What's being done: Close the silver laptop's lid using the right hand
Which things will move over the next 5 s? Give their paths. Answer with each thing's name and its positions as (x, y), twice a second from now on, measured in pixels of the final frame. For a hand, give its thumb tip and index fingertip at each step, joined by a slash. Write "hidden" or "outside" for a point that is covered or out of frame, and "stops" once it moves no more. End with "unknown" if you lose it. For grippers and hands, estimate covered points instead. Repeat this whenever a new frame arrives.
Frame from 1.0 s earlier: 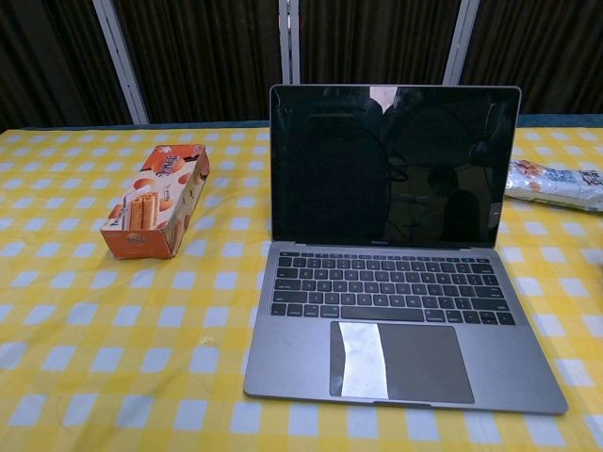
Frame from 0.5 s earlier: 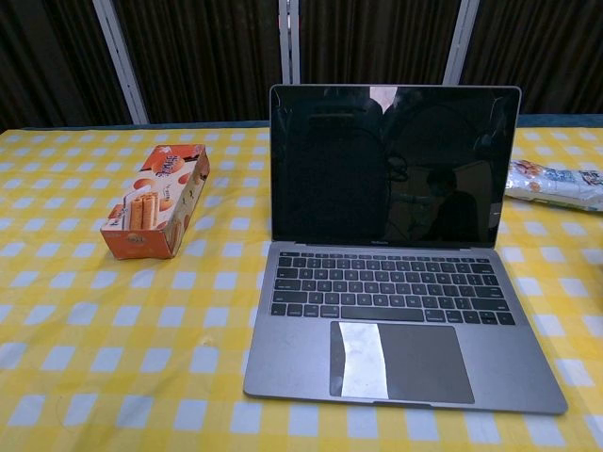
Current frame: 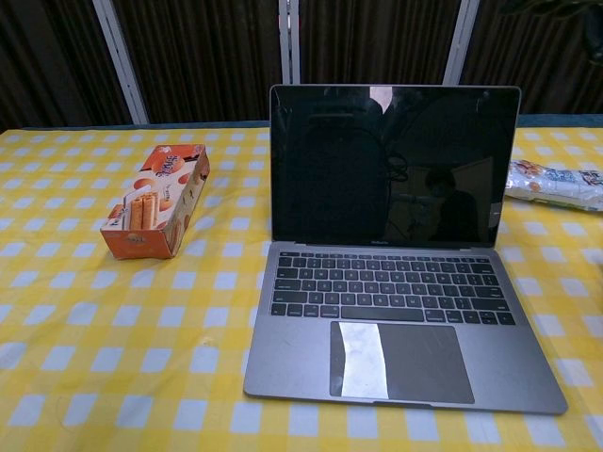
silver laptop: (397, 250) (397, 250) (397, 250) (397, 248) (395, 256) (396, 288) (397, 331) (397, 334) (392, 334) stops
five-fingered robot hand: (589, 33)/(501, 11) (489, 51)/(431, 59) (464, 62)/(419, 85) (464, 59)/(420, 87) (466, 65)/(416, 104) (468, 113)/(413, 166) (469, 205)/(409, 253) (485, 290)/(411, 314) (519, 257)/(428, 262) (552, 160)/(440, 149) outside

